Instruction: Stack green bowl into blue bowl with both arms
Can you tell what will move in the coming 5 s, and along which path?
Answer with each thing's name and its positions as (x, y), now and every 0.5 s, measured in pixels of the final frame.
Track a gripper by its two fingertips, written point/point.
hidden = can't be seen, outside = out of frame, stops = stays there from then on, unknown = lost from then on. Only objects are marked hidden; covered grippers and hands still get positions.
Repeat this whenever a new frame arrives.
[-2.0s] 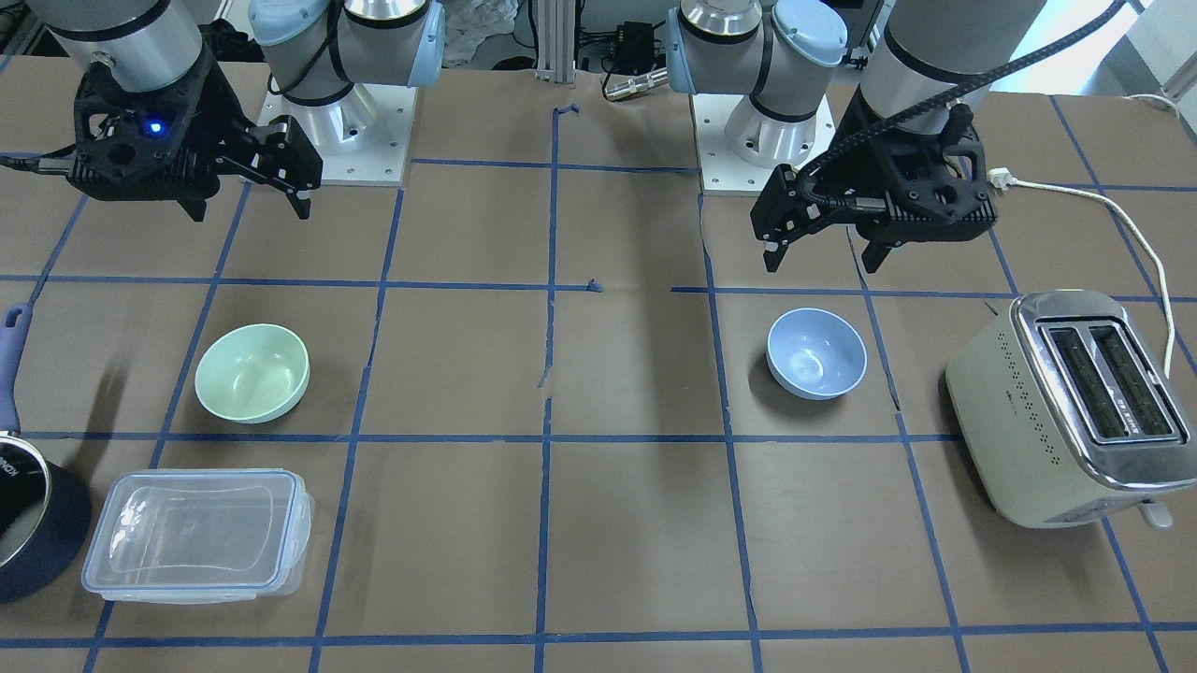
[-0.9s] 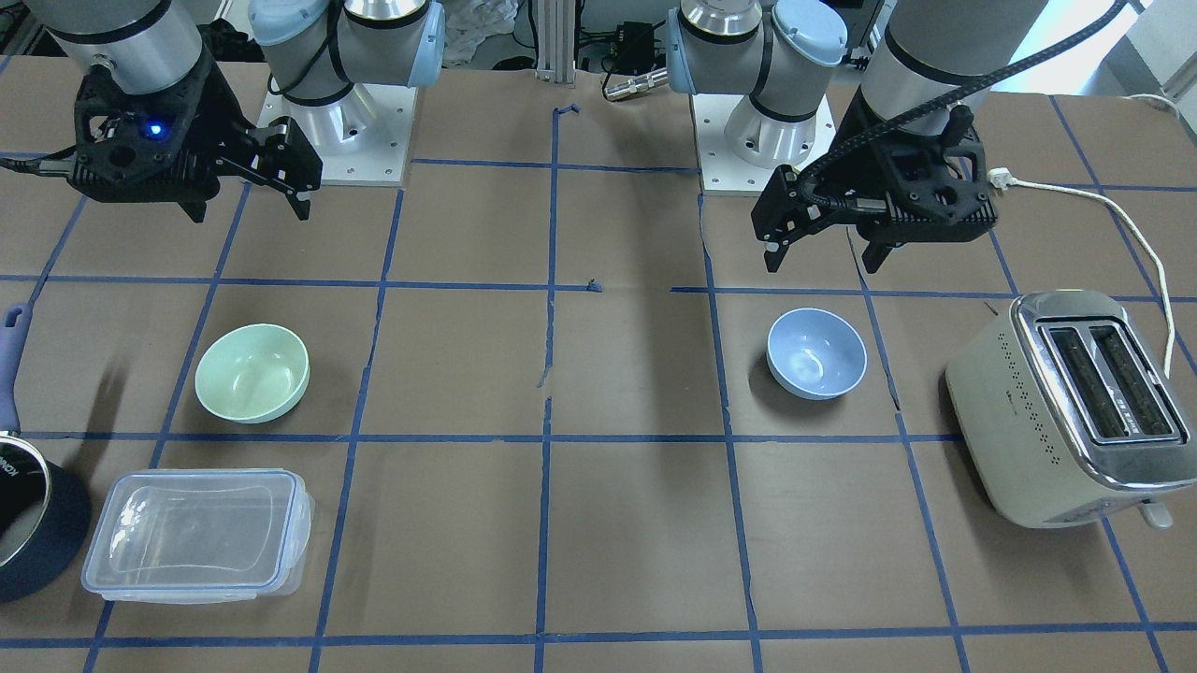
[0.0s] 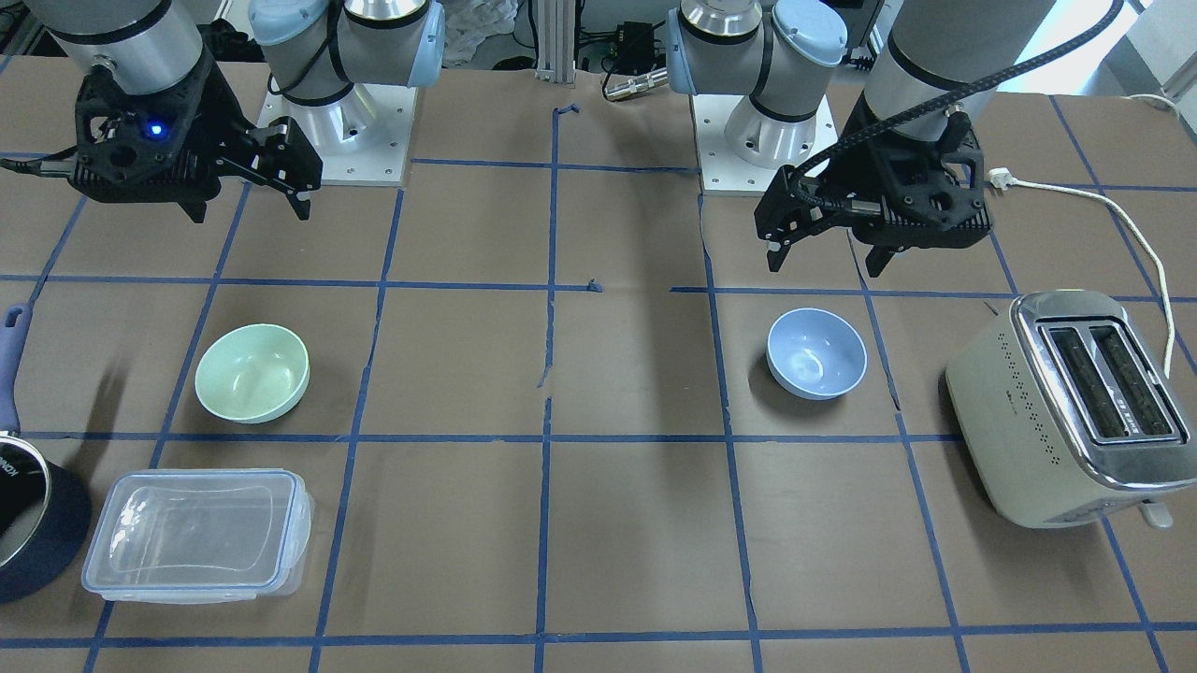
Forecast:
blue bowl: (817, 353) (817, 353) (817, 353) (820, 356) (823, 360) (815, 372) (774, 392) (689, 408) (604, 424) (553, 433) (550, 432)
green bowl: (252, 372) (252, 372) (252, 372) (252, 372) (252, 372) (252, 372) (252, 372) (252, 372) (252, 372) (238, 383) (213, 405)
robot's left gripper: (870, 265)/(779, 262) (860, 274)/(773, 271) (827, 315)/(754, 314) (804, 343)/(740, 339) (796, 350)/(758, 347) (778, 360)/(775, 360) (727, 380)/(723, 380) (622, 390)/(618, 390) (532, 406)/(528, 405) (527, 414)/(497, 413) (587, 415)/(509, 411)
robot's right gripper: (303, 214)/(207, 216) (303, 214)/(208, 216) (303, 214)/(207, 216) (297, 215)/(201, 217) (274, 257)/(183, 254) (266, 324)/(184, 317) (284, 377)/(209, 371) (299, 399)/(228, 394) (307, 409)/(238, 404) (302, 413)/(249, 409) (275, 413)/(270, 413)

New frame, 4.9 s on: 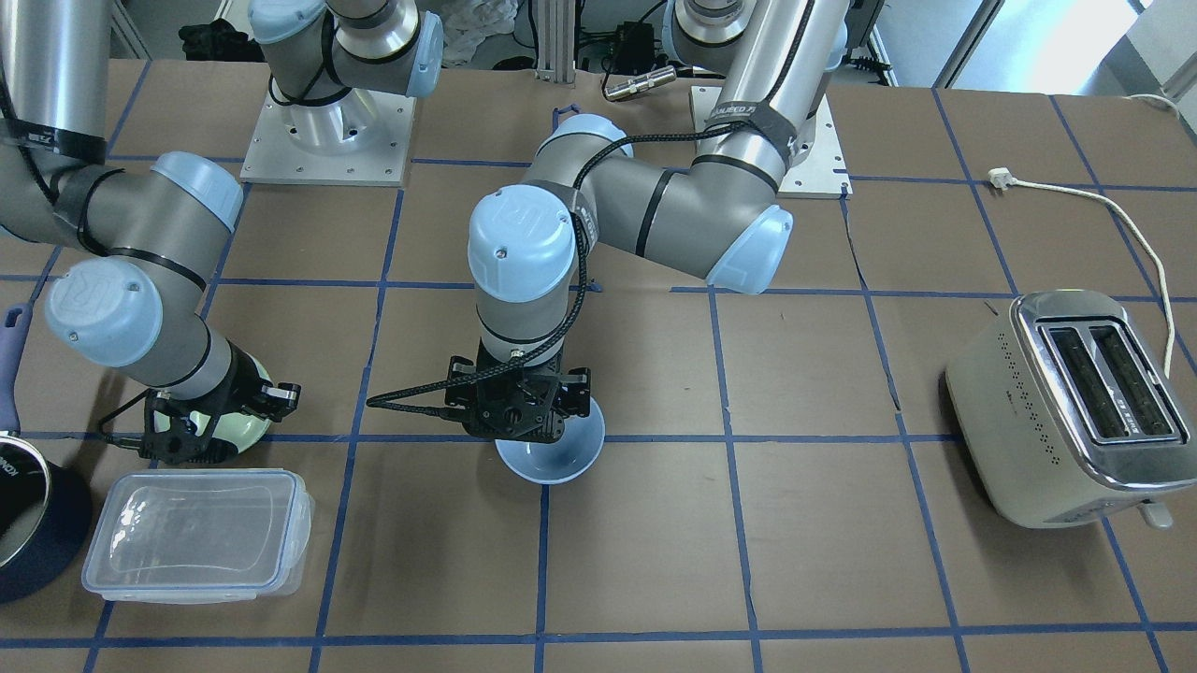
green bowl: (215, 402) (207, 412) (232, 413) (280, 407) (355, 409) (450, 419) (524, 427) (543, 428) stops
robot's left gripper: (559, 418)/(492, 413) (660, 376)/(577, 373) (703, 298)/(613, 291) (803, 276)/(712, 280) (837, 276)/(746, 279) stops
robot's right gripper: (281, 414)/(268, 413) (266, 415)/(262, 415) (260, 410)/(256, 410) (326, 400)/(322, 400) (430, 393)/(426, 393) (545, 412)/(540, 412) (584, 414)/(580, 415) (590, 413)/(584, 415) (609, 410)/(558, 420) (539, 415)/(459, 420) (416, 389)/(329, 383)

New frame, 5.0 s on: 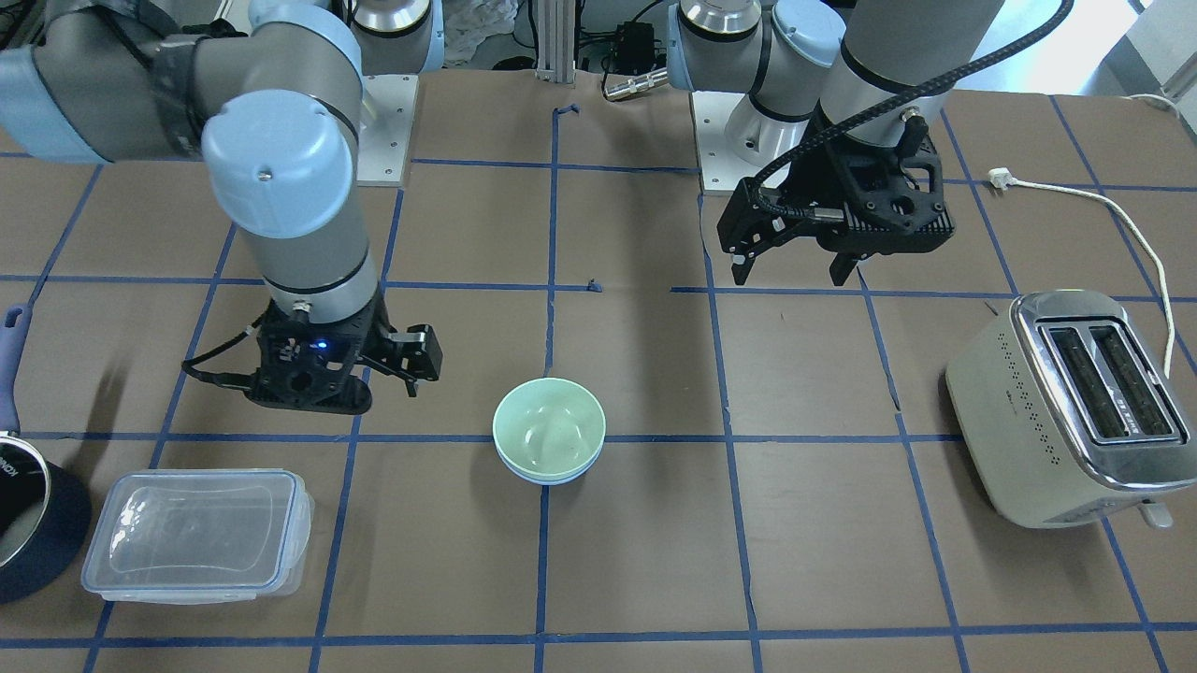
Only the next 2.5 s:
robot's right gripper: (416, 389)/(329, 383) (343, 317)/(251, 311) (315, 258)/(222, 250) (324, 249)/(233, 244) (325, 243)/(234, 238) (327, 230)/(235, 225)

